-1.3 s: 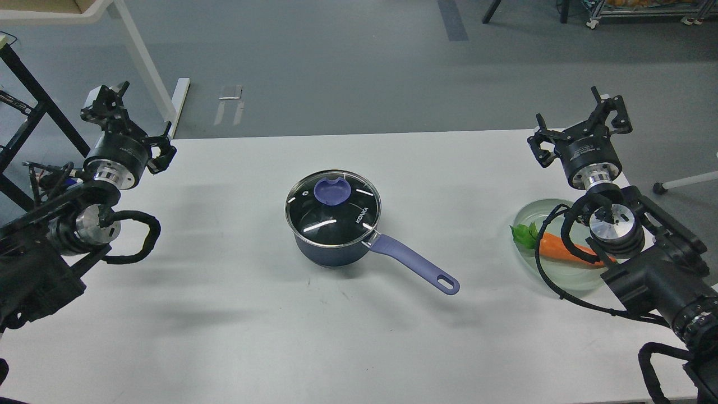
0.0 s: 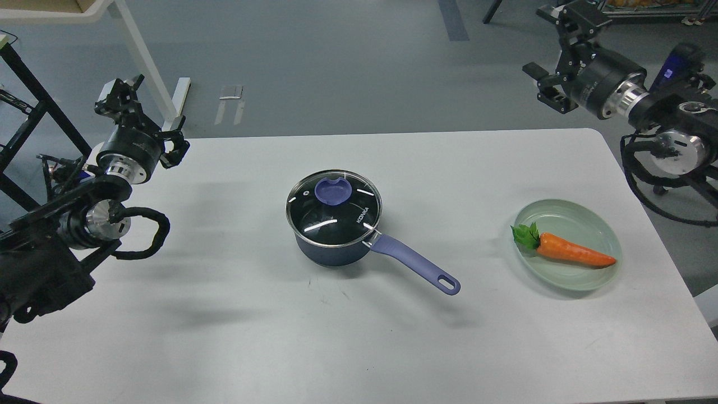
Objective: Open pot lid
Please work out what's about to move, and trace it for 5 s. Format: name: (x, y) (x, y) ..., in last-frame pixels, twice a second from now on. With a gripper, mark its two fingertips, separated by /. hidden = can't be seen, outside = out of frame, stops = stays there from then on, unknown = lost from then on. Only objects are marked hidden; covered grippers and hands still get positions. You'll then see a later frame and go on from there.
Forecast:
glass pot lid with blue knob: (333, 206) (333, 206) (333, 206) (333, 207) (331, 209) (330, 210) (329, 210) (329, 210) (329, 210) (330, 207) (319, 180)
robot's left gripper: (121, 86)/(161, 122) (112, 76)/(154, 113) (115, 71)/(156, 109) (115, 64)/(156, 103) (135, 26)/(170, 71) (249, 31)/(247, 70) (342, 136)/(313, 121) (357, 206)/(333, 175) (351, 200)/(327, 170) (347, 202)/(333, 183) (346, 193)/(336, 180)
robot's right gripper: (527, 7)/(514, 60) (381, 146)/(416, 145) (376, 260)/(400, 236) (381, 274)/(398, 256) (382, 268)/(393, 258) stops

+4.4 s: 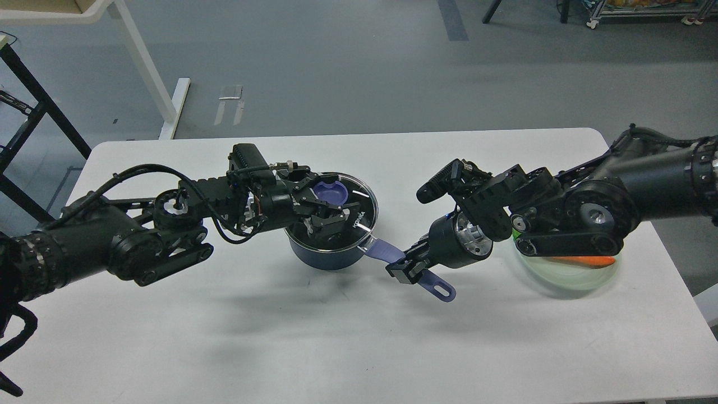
glass pot lid with blue knob: (331, 210) (320, 183) (270, 162) (187, 174) (166, 209) (168, 213) (169, 217) (169, 223) stops
robot's left gripper: (348, 203)/(331, 182) (346, 198)/(336, 184) (282, 135)/(269, 125) (169, 160)/(153, 152) (176, 201)/(159, 193) (177, 207)/(149, 196) (177, 208)/(142, 195) (162, 170)/(120, 166) (131, 97)/(95, 112) (124, 47)/(114, 84) (124, 40)/(149, 84)
robot's right gripper: (383, 270)/(391, 261) (384, 271)/(393, 263) (384, 269)/(392, 261) (383, 269)/(391, 261) (384, 268)/(392, 260) (384, 268)/(392, 259) (384, 267)/(393, 258) (379, 271)/(399, 250) (351, 190)/(387, 175) outside/(459, 6) outside/(536, 34)

